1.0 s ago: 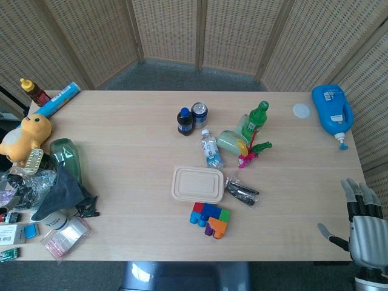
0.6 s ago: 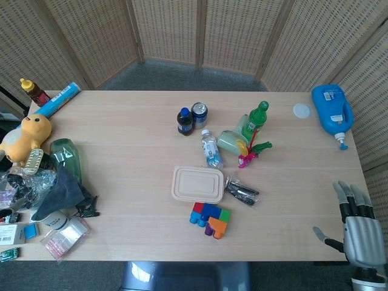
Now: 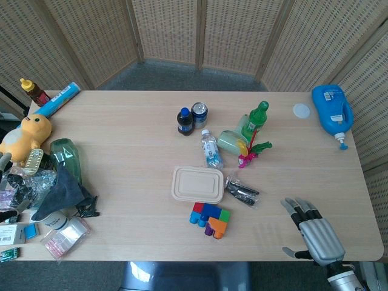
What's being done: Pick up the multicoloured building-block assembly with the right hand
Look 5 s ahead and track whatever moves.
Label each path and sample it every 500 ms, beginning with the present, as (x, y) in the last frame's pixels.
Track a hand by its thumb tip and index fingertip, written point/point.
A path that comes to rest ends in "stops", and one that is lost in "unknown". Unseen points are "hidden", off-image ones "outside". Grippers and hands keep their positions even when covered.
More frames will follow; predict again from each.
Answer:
left robot hand: (28, 202)/(9, 154) (30, 204)/(14, 156) (30, 204)/(15, 156) (30, 204)/(14, 156) (32, 205)/(16, 158) stops
right robot hand: (283, 249)/(282, 201) (256, 249)/(249, 204) (234, 250)/(227, 206) (219, 244)/(212, 202) (221, 240)/(215, 199) (231, 236)/(226, 196) (229, 240)/(226, 201) (221, 241)/(221, 202) (215, 236)/(221, 198) (221, 233)/(222, 195) (217, 232)/(216, 202)

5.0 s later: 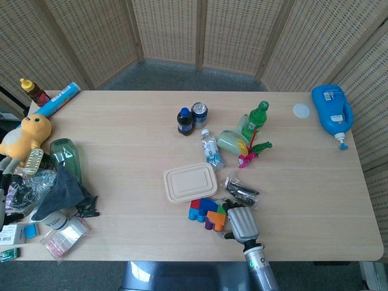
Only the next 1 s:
multicoloured building-block assembly: (208, 213) (216, 207) (232, 191)
right robot hand: (217, 232)/(216, 202) (222, 226)/(224, 199) (238, 215)/(241, 186)

